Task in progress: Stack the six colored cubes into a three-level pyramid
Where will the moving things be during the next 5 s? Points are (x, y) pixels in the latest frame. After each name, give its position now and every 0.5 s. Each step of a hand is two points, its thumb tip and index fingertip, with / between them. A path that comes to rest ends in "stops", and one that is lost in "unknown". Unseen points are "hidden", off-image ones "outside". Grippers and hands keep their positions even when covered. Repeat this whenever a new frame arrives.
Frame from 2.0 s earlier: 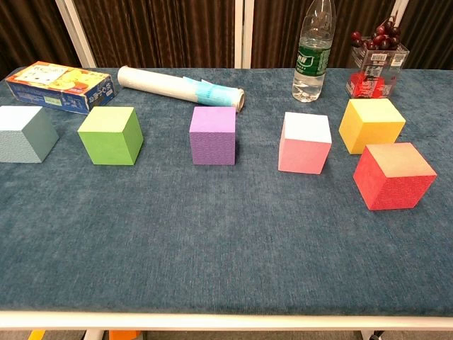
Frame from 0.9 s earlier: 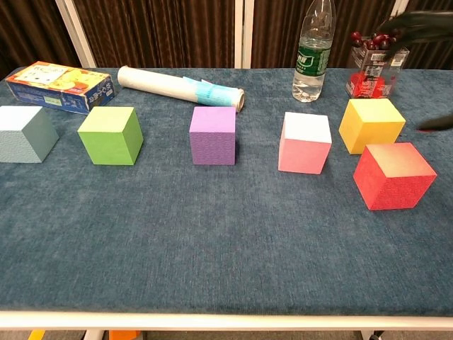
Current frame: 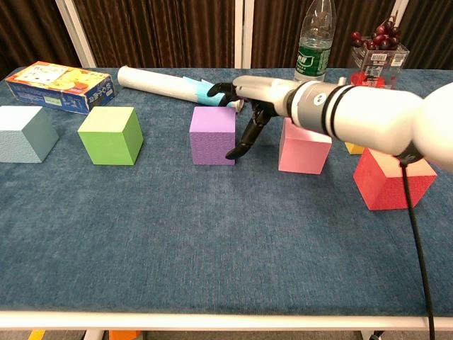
green cube: (112, 135) (112, 135) (112, 135) (112, 135) (112, 135) (112, 135) (112, 135) (119, 134) (145, 134) (159, 137) (165, 140)
left robot hand: outside outside outside outside outside (68, 122)/(100, 79) (86, 144)/(117, 103) (101, 149)/(127, 108) (127, 148)/(151, 107) (142, 151)/(167, 110) (149, 154)/(173, 113)
right robot hand: (227, 157)/(208, 95) (211, 144)/(201, 103) (214, 155)/(204, 103) (227, 146)/(211, 82) (294, 88)/(275, 18) (384, 51)/(379, 0) (397, 66)/(395, 2) (400, 76)/(400, 8) (405, 75)/(395, 4) (409, 75)/(395, 3) (412, 74)/(399, 3)

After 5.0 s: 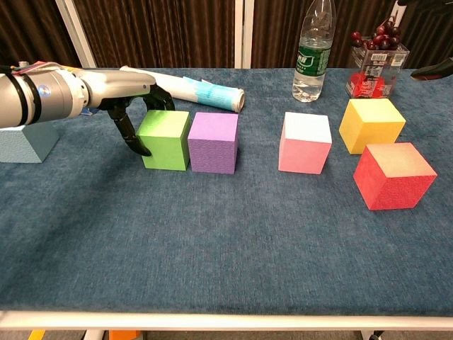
green cube: (165, 140) (167, 140) (173, 139) (173, 139) (174, 139) stops
left robot hand: (149, 154)/(173, 113) (153, 157)/(177, 114) (159, 154)/(181, 113) (160, 155)/(182, 113) (162, 156)/(184, 113) (164, 155)/(189, 112) (160, 148)/(189, 102) (83, 84)/(112, 28) outside outside outside
right robot hand: (412, 74)/(399, 3) (414, 75)/(401, 4) (418, 73)/(405, 2) (420, 74)/(407, 3) (423, 74)/(411, 3) (424, 73)/(412, 2) (428, 74)/(415, 1) (392, 99)/(371, 27) (335, 147)/(316, 77) (305, 146)/(292, 83) (302, 150)/(285, 88)

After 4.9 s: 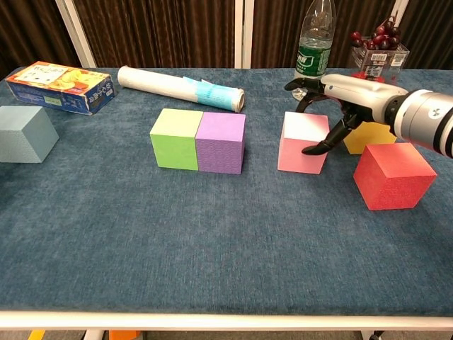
pink cube: (303, 142) (298, 138) (280, 139) (273, 142) (267, 141) (262, 142) stops
right robot hand: (303, 151)/(285, 89) (298, 144)/(280, 87) (281, 146)/(263, 89) (273, 149)/(256, 91) (266, 147)/(250, 91) (261, 149)/(244, 92) (259, 151)/(242, 93) (258, 149)/(241, 92) (258, 150)/(242, 93) (258, 150)/(240, 94) (272, 139)/(252, 79)

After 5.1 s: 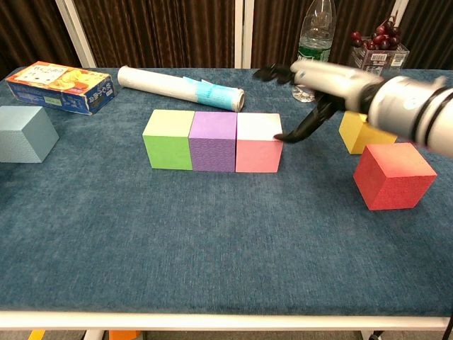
yellow cube: (370, 125) (370, 125) (370, 125) (370, 125) (370, 125) (361, 111) (323, 94) (287, 78) (257, 95) (243, 98) (237, 103)
left robot hand: outside outside outside outside outside outside (0, 64)/(20, 10) (0, 65)/(21, 13) (0, 64)/(18, 9) (0, 64)/(11, 8) outside
right robot hand: (275, 137)/(254, 76) (411, 89)/(391, 8) (414, 124)/(386, 59) (401, 136)/(372, 79) (377, 135)/(359, 98) (368, 120)/(353, 81) (331, 103)/(316, 62) (296, 86)/(279, 41) (260, 103)/(248, 58) (246, 107)/(236, 63) (240, 111)/(224, 47)

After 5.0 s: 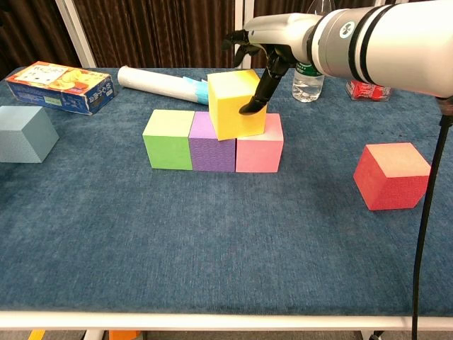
right robot hand: (240, 111)/(224, 47) (251, 104)/(234, 33) (254, 116)/(231, 52) (249, 112)/(229, 55) (247, 104)/(236, 56) (245, 103)/(239, 59) (244, 109)/(239, 65) (245, 114)/(239, 70) (243, 112)/(236, 69) (241, 111)/(235, 68) (240, 113)/(234, 64)

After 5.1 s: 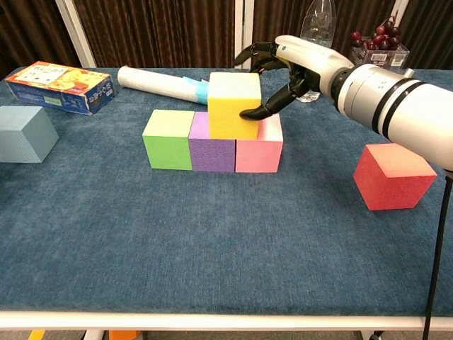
light blue cube: (20, 134) (20, 134) (20, 134) (20, 134) (20, 133) (22, 130) (47, 110) (100, 94) (144, 93) (149, 96) (151, 99)
left robot hand: outside outside (0, 89)/(21, 38) outside (1, 137)/(18, 96) (8, 141)/(26, 103) (34, 121)/(45, 82) (86, 105)/(97, 64) (130, 103)/(143, 61) (135, 106)/(149, 64) (139, 109)/(153, 67)
right robot hand: (240, 114)/(234, 64) (266, 95)/(259, 33) (322, 48)/(316, 0) (356, 45)/(368, 1) (367, 52)/(393, 4) (370, 56)/(389, 4) (372, 48)/(391, 0) (382, 39)/(399, 0) (397, 35)/(411, 0) (402, 35)/(415, 0) (403, 37)/(416, 0)

